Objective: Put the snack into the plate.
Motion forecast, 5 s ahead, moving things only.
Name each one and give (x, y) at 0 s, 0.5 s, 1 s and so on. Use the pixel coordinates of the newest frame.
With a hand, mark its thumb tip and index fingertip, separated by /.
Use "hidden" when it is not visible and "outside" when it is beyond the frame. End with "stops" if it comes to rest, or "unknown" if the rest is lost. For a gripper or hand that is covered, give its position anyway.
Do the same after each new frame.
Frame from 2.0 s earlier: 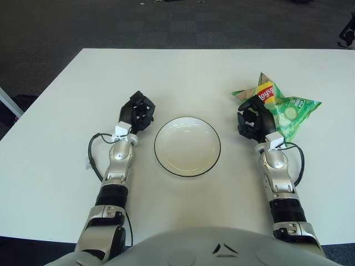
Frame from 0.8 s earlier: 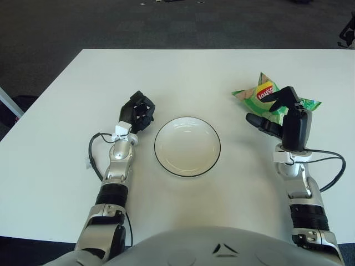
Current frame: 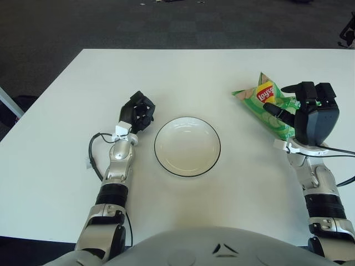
green Lay's chip bag: (277, 106) (277, 106) (277, 106) (278, 106) (279, 105) (279, 105) (283, 104) stops
right robot hand: (265, 105)/(282, 90) (262, 110)/(278, 84) (258, 114)/(275, 83) (256, 115)/(271, 86) (255, 116)/(267, 88) (257, 115)/(270, 88) (259, 113)/(278, 88) (259, 115)/(280, 90) (260, 116)/(281, 92) (263, 113)/(278, 95) (264, 112)/(277, 96)

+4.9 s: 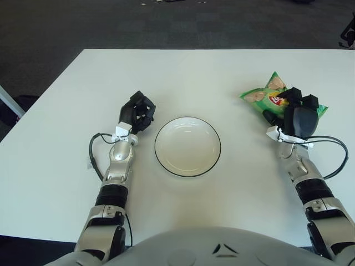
green Lay's chip bag: (284, 106) (281, 105) (272, 100) (262, 96) (248, 96) (229, 100) (217, 102) (210, 103) stops
left robot hand: (154, 107)/(152, 119) (154, 106)/(152, 119) (154, 106)/(152, 119) (154, 106)/(152, 119) (154, 106)/(152, 118) (153, 104)/(150, 117) (150, 102)/(148, 116) (147, 100)/(145, 115) (148, 100)/(146, 115) (149, 100)/(147, 115) (151, 100)/(148, 116)
right robot hand: (264, 112)/(277, 96) (263, 112)/(276, 96) (257, 105)/(270, 91) (249, 98)/(263, 87) (234, 97)/(247, 88) (216, 101)/(227, 91) (199, 109)/(209, 97) (182, 118)/(191, 105) (182, 120)/(191, 107) (185, 121)/(191, 106) (194, 120)/(194, 96)

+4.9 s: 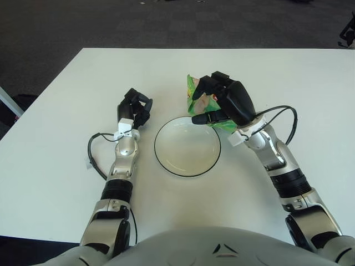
green Lay's chip bag: (211, 104) (211, 103) (211, 102) (211, 102) (211, 102) (211, 102) (208, 102) (205, 103) (194, 107) (198, 107) (208, 104)
right robot hand: (193, 120)/(194, 99) (199, 119)/(194, 87) (205, 117)/(198, 78) (211, 107)/(207, 65) (214, 99)/(213, 60) (214, 98)/(214, 65) (213, 103)/(212, 77) (208, 105)/(206, 83) (199, 112)/(195, 89) (202, 114)/(200, 92) (211, 112)/(213, 90)

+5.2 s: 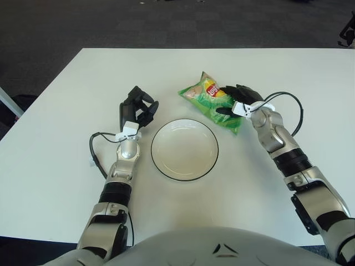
green Lay's chip bag: (214, 102) (224, 96) (226, 92) (229, 88) (221, 83) (207, 77) (200, 88) (195, 104) (189, 120) (193, 137) (190, 149)
left robot hand: (157, 102)/(152, 117) (156, 102)/(152, 117) (156, 102)/(152, 117) (156, 102)/(152, 117) (156, 102)/(152, 117) (155, 101)/(151, 117) (154, 101)/(150, 117) (152, 100)/(148, 116) stops
right robot hand: (216, 110)/(220, 89) (225, 105)/(235, 85) (229, 102)/(238, 83) (232, 99)/(242, 80) (227, 96)/(236, 74) (216, 93)/(224, 65) (212, 102)/(214, 74) (209, 115)/(205, 87) (206, 128)/(196, 100) (206, 130)/(198, 108) (208, 130)/(196, 110)

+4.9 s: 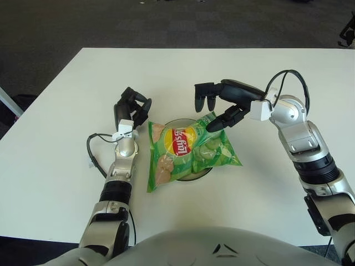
right robot hand: (207, 129)/(198, 111) (211, 134)/(187, 106) (223, 108)/(202, 74) (230, 94)/(219, 63) (239, 84)/(235, 58) (241, 74)/(248, 59) (253, 84)/(252, 77) (255, 93)/(253, 88) (251, 100)/(250, 96) (249, 104)/(248, 101) (253, 99)/(250, 96)

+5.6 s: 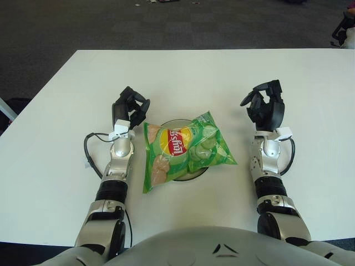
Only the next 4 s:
left robot hand: (148, 100)/(144, 116) (150, 101)/(146, 117) (152, 101)/(148, 117) (151, 101)/(148, 117) (152, 101)/(148, 117) (151, 102)/(149, 118) (150, 104)/(152, 121) stops
right robot hand: (258, 94)/(253, 89) (251, 98)/(248, 94) (245, 102)/(242, 99) (243, 106)/(242, 105) stops

